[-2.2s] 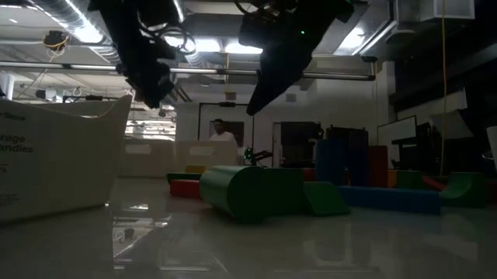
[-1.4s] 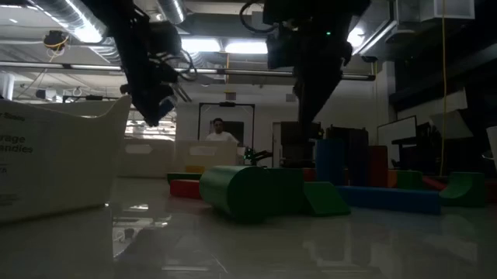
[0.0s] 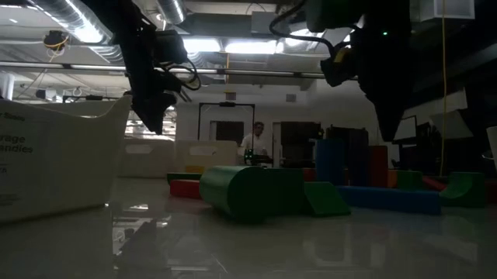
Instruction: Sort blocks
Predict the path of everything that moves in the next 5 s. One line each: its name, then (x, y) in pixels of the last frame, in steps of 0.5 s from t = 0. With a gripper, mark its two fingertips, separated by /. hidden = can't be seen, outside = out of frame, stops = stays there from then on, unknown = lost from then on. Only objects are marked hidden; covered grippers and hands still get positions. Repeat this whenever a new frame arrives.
red rectangular block: (377, 167) (377, 167) (377, 167) (377, 166) (360, 142) (317, 84) (274, 26) (254, 12) (250, 28) (258, 43) (280, 57)
robot's left gripper: (152, 130)/(158, 133) (152, 130)/(158, 133) (152, 130)/(158, 133) (152, 130)/(158, 133) (155, 127)/(161, 130) (177, 90)/(181, 86) (198, 17)/(192, 1) (212, 28)/(206, 15) (214, 80)/(210, 70) (217, 101)/(213, 93) (231, 91)/(230, 81)
robot's right gripper: (390, 134)/(389, 134) (376, 133)/(378, 135) (372, 152)/(374, 152) (374, 155)/(375, 155) (370, 123)/(370, 123) (318, 50)/(319, 52) outside outside (243, 13)/(245, 22) (258, 24)/(260, 33) (299, 28)/(299, 36)

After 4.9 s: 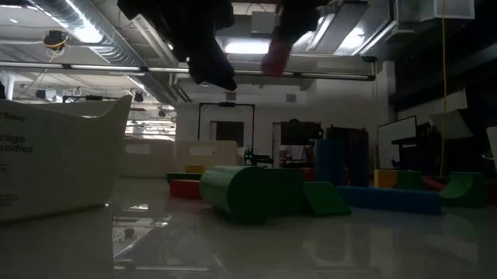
red rectangular block: (278, 53) (287, 71) (296, 88) (292, 84) (280, 66) (272, 54) (269, 52) (230, 54) (124, 41) hidden hidden
robot's left gripper: (234, 89)/(232, 79) (233, 90)/(231, 80) (246, 77)/(247, 66) (253, 71)/(254, 58) (264, 63)/(264, 49) (265, 71)/(265, 60) (269, 70)/(269, 62) (254, 80)/(253, 75) (104, 57)/(94, 41) outside outside
robot's right gripper: (284, 31)/(285, 41) (345, 61)/(345, 65) (308, 67)/(308, 77) (284, 55)/(284, 65) (277, 43)/(277, 52) (275, 33)/(274, 44) (272, 27)/(272, 38) (272, 23)/(272, 39) (277, 31)/(276, 50) (301, 65)/(294, 80) (316, 71)/(305, 88)

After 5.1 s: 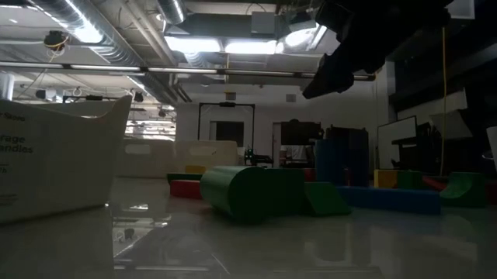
dark purple block: (358, 160) (358, 160) (358, 160) (358, 160) (358, 160) (346, 141) (280, 55) (211, 2) (51, 37) hidden hidden
robot's left gripper: outside outside outside outside outside outside (35, 61)/(34, 48) (85, 66)/(85, 59) (89, 67)/(88, 61) (84, 80)/(82, 77) (87, 112)/(78, 114)
robot's right gripper: (318, 70)/(305, 87) (332, 99)/(306, 108) (339, 101)/(311, 110) (371, 121)/(338, 125) (374, 155)/(346, 155) (356, 133)/(350, 134) (267, 7)/(262, 12) outside (73, 3)/(75, 11) (72, 9)/(83, 27) outside

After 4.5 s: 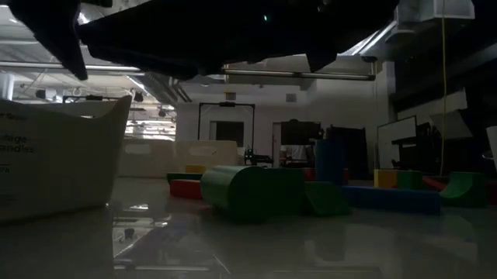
long yellow block: hidden hidden hidden hidden hidden (270, 21) (317, 17) (365, 12) (393, 18) (416, 27) (429, 33)
robot's left gripper: (84, 80)/(82, 77) (87, 112)/(78, 114) (94, 135)/(86, 138) (101, 145)/(99, 146) (179, 83)/(179, 81) outside outside (359, 0)/outside outside outside (335, 47)/(342, 37)
robot's right gripper: (72, 9)/(83, 27) outside outside outside outside/(281, 1) outside/(332, 4) (379, 14)/(378, 29) outside (386, 9)/(377, 22) (405, 10)/(401, 16) outside

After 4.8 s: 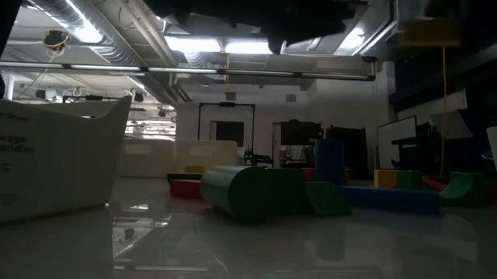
small yellow block: (195, 171) (195, 171) (195, 171) (195, 171) (195, 171) (197, 170) (200, 169) (199, 169) (199, 171) (202, 168) (204, 164)
robot's left gripper: (344, 28)/(352, 16) (307, 68)/(312, 60) (232, 105)/(233, 101) (199, 134)/(199, 134) (195, 156)/(194, 156) (194, 166)/(193, 166) (196, 169)/(194, 170) (197, 167)/(193, 170) (197, 166)/(192, 171) (199, 172)/(196, 176) (195, 170)/(193, 172)
robot's right gripper: (479, 38)/(473, 43) outside outside outside outside outside outside outside outside outside (494, 58)/(480, 61)

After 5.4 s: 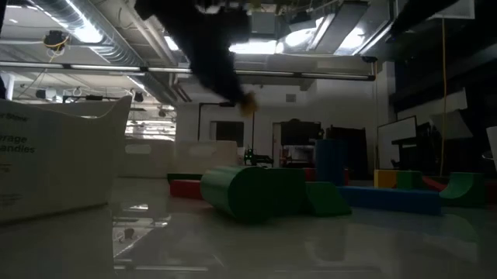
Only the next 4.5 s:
small yellow block: (248, 104) (277, 65) (274, 60) (264, 62) (264, 57) (269, 49) (278, 42) (278, 41) (283, 42) (309, 55)
robot's left gripper: (247, 104)/(248, 102) (276, 65)/(277, 61) (272, 64)/(271, 59) (261, 65)/(257, 60) (261, 63)/(259, 57) (272, 46)/(270, 38) (276, 40)/(274, 32) (276, 41)/(274, 33) (276, 40)/(274, 29) (272, 49)/(271, 34)
robot's right gripper: (395, 20)/(393, 24) (368, 25)/(366, 31) (324, 39)/(324, 58) (315, 65)/(318, 86) (293, 47)/(294, 72) (270, 21)/(271, 50) (278, 31)/(277, 55) (277, 36)/(276, 49) (272, 30)/(272, 43) (300, 46)/(299, 60)

